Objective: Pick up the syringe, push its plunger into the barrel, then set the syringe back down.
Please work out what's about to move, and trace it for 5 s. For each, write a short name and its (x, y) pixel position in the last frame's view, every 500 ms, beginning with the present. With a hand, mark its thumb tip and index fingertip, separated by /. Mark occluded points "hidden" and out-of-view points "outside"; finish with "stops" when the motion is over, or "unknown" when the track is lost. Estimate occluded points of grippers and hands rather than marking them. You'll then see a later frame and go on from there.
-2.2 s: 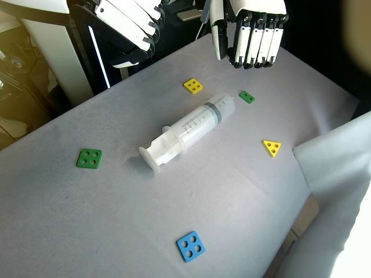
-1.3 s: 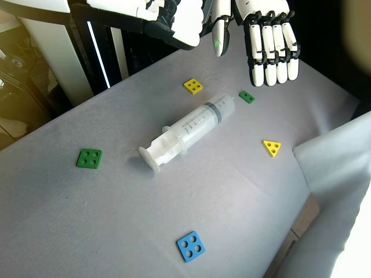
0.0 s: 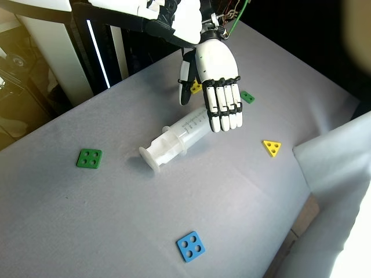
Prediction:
large translucent plastic syringe: (190, 130) (190, 130) (190, 130) (190, 130) (191, 130) (190, 130) (189, 127) (187, 123) (197, 116) stops
left robot hand: (136, 3)/(200, 7) (136, 3)/(200, 7) (136, 3)/(201, 7) (136, 3)/(201, 7) (135, 3)/(200, 12) (132, 3)/(197, 21) (128, 3)/(192, 26) (119, 0)/(190, 61) (126, 5)/(177, 88) (120, 35)/(160, 123) (107, 80)/(140, 151)
right robot hand: (183, 104)/(216, 131) (181, 112)/(210, 141) (181, 118)/(205, 149) (181, 120)/(205, 153) (182, 120)/(205, 151) (182, 120)/(201, 146) (181, 119)/(200, 146) (183, 112)/(201, 141) (192, 104)/(214, 138) (194, 101)/(216, 135) (194, 101)/(215, 136)

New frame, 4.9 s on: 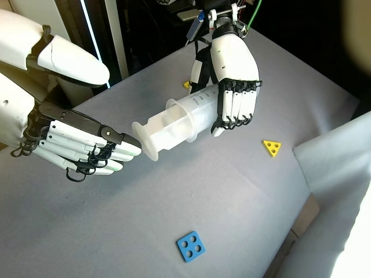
large translucent plastic syringe: (197, 114) (197, 113) (198, 113) (207, 112) (218, 108) (221, 105) (216, 105) (210, 105) (202, 108) (193, 111) (190, 116)
left robot hand: (108, 76)/(141, 149) (103, 92)/(134, 155) (117, 96)/(141, 149) (143, 89)/(163, 144) (167, 81)/(184, 134) (173, 77)/(189, 130) (152, 85)/(171, 141) (134, 84)/(160, 140) (134, 50)/(172, 93) (134, 16)/(185, 47) (132, 3)/(188, 26)
right robot hand: (194, 101)/(215, 136) (194, 101)/(215, 136) (194, 101)/(216, 136) (200, 99)/(225, 135) (206, 99)/(231, 134) (205, 98)/(230, 133) (201, 98)/(224, 133) (196, 99)/(216, 133) (187, 101)/(204, 134) (179, 104)/(191, 135) (172, 106)/(188, 138)

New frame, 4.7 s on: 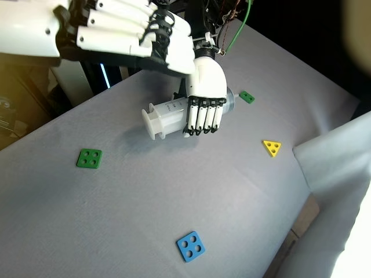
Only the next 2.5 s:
large translucent plastic syringe: (190, 112) (190, 119) (190, 127) (190, 130) stops
left robot hand: (133, 3)/(190, 28) (131, 3)/(187, 25) (129, 3)/(183, 22) (126, 5)/(177, 28) (123, 10)/(168, 42) (119, 14)/(159, 55)
right robot hand: (176, 105)/(186, 136) (170, 107)/(189, 140) (165, 110)/(192, 144) (173, 98)/(200, 128) (190, 78)/(210, 98) (208, 57)/(219, 67)

